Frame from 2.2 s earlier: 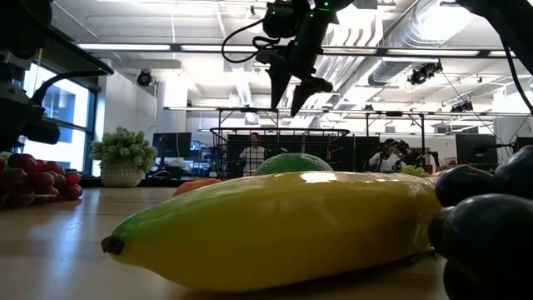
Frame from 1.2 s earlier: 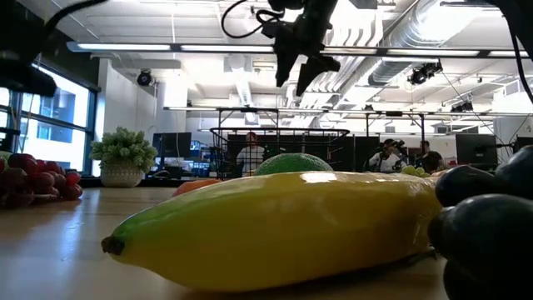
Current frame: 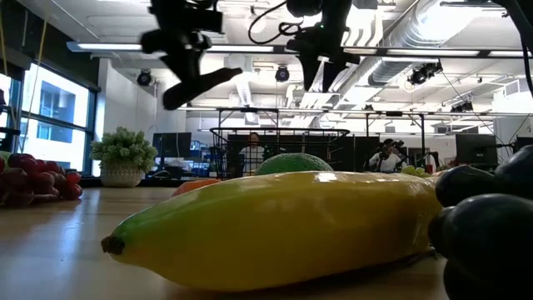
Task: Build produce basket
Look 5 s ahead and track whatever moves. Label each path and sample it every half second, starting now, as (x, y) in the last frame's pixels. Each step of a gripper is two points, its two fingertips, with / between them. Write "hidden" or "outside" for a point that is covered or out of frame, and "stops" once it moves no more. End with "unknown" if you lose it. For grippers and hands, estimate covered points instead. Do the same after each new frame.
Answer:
dark eggplant: (198, 87) (226, 88) (238, 109) (240, 132) (237, 153) (236, 162) stops
robot's left gripper: (200, 92)/(196, 93) (226, 86)/(224, 90) (242, 114)/(238, 118) (250, 127)/(245, 132) (253, 122)/(244, 132) (250, 109)/(245, 118) (217, 91)/(216, 92) (187, 89)/(185, 89) stops
robot's right gripper: (308, 92)/(324, 94) (316, 97)/(332, 98) (318, 98)/(332, 98) (320, 98)/(334, 99) (324, 99)/(338, 99) (326, 100)/(341, 100) (343, 98)/(358, 97) (338, 81)/(356, 80) (338, 80)/(356, 78) (403, 95)/(429, 91) (420, 129)/(448, 126)

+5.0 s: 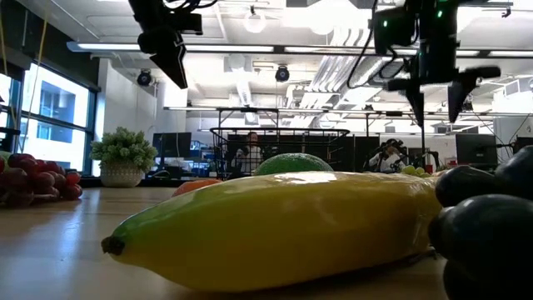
round orange fruit: hidden hidden hidden hidden (456, 173) (402, 120) (349, 76) (316, 88) (306, 120) (301, 144) hidden
robot's left gripper: (186, 88)/(184, 89) (191, 86)/(190, 86) (191, 85)/(190, 86) (191, 85)/(190, 87) (191, 85)/(189, 87) (190, 85)/(189, 87) (181, 90)/(187, 91) (182, 91)/(188, 90) (181, 92)/(188, 90) (182, 92)/(189, 89) (172, 95)/(179, 93)
robot's right gripper: (420, 129)/(448, 126) (426, 157)/(455, 156) (429, 176)/(459, 177) (442, 187)/(465, 189) (445, 175)/(461, 176) (393, 118)/(405, 121) (335, 63)/(342, 70) (309, 89)/(316, 96) (311, 122)/(320, 128) (310, 123)/(327, 133) (309, 121)/(328, 132)

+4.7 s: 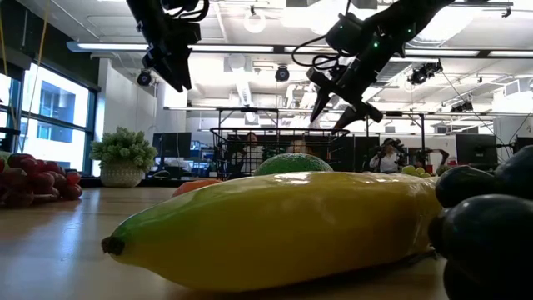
red chili pepper: hidden hidden hidden hidden hidden hidden hidden hidden hidden (235, 168) (217, 100)
robot's left gripper: (182, 92)/(189, 89) (167, 96)/(171, 91) (137, 87)/(136, 77) (140, 66)/(142, 48) (194, 66)/(206, 48) (217, 122)/(234, 116) (217, 170)/(235, 169) (233, 174)/(253, 170) (229, 202)/(246, 203) (228, 173)/(231, 173) (207, 106)/(209, 105)
robot's right gripper: (311, 123)/(329, 134) (309, 114)/(326, 125) (308, 83)/(324, 99) (301, 67)/(318, 88) (304, 71)/(322, 89) (309, 81)/(327, 96) (317, 90)/(336, 103) (320, 93)/(339, 106) (324, 97)/(343, 109) stops

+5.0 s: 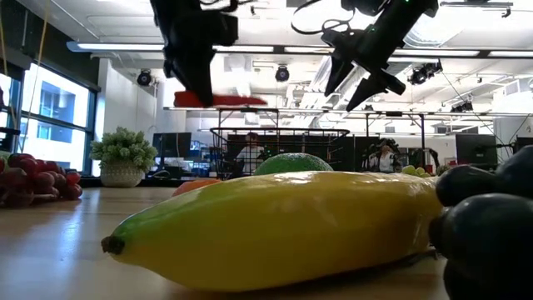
red chili pepper: (217, 100) (234, 92) (252, 83) (252, 112) (252, 165) hidden hidden hidden hidden hidden hidden
robot's left gripper: (207, 106)/(209, 105) (238, 78)/(242, 75) (245, 90)/(246, 92) (245, 110)/(243, 115) (241, 119)/(236, 128) (238, 101)/(238, 108) (217, 72)/(219, 72) (184, 73)/(185, 69) (175, 79)/(175, 72) stops
robot's right gripper: (326, 98)/(345, 111) (325, 97)/(344, 110) (325, 98)/(344, 110) (325, 98)/(344, 110) (326, 98)/(345, 111) (326, 100)/(345, 112) (307, 76)/(324, 95) (296, 65)/(315, 88) (285, 80)/(308, 103) (292, 136)/(320, 145) (296, 169)/(324, 174)

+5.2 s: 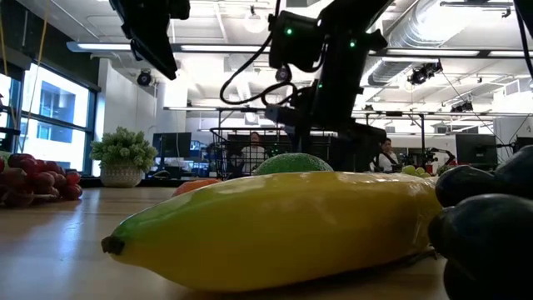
yellow lemon: hidden hidden (245, 99) (248, 94) (254, 91) (256, 117) (258, 137) (254, 151) (248, 164) stops
robot's left gripper: (174, 79)/(175, 72) (175, 79)/(175, 73) (175, 84)/(178, 80) (175, 86)/(179, 83) (177, 85)/(182, 82) (178, 85)/(182, 81) (181, 82)/(184, 76) (178, 84)/(183, 70) (152, 93)/(161, 76) (100, 95)/(110, 84) (41, 129)/(48, 132)
robot's right gripper: (298, 179)/(326, 182) (303, 181)/(314, 183) (253, 114)/(261, 123) (243, 83)/(248, 93) (252, 87)/(256, 93) (252, 122)/(257, 126) (256, 132)/(262, 137) (252, 130)/(266, 139) (262, 104)/(276, 116) (260, 81)/(274, 94) (251, 76)/(268, 90)

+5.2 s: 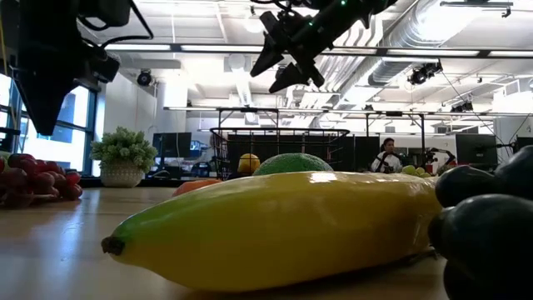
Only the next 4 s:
green cabbage: (3, 168) (3, 168) (3, 168) (11, 166) (50, 153) (89, 141) (136, 118) (187, 88) (238, 58)
robot's left gripper: (40, 132)/(45, 135) (26, 139)/(28, 147) (15, 152)/(11, 165) (11, 165)/(1, 182) (18, 169)/(8, 180) (81, 143)/(84, 148) (163, 106)/(174, 99) (219, 78)/(229, 63) (241, 58)/(251, 42)
robot's right gripper: (251, 76)/(268, 90) (251, 76)/(268, 91) (251, 76)/(268, 91) (251, 76)/(268, 91) (251, 77)/(269, 91) (253, 76)/(269, 91) (255, 56)/(267, 78) (251, 40)/(260, 65) (248, 26)/(255, 51)

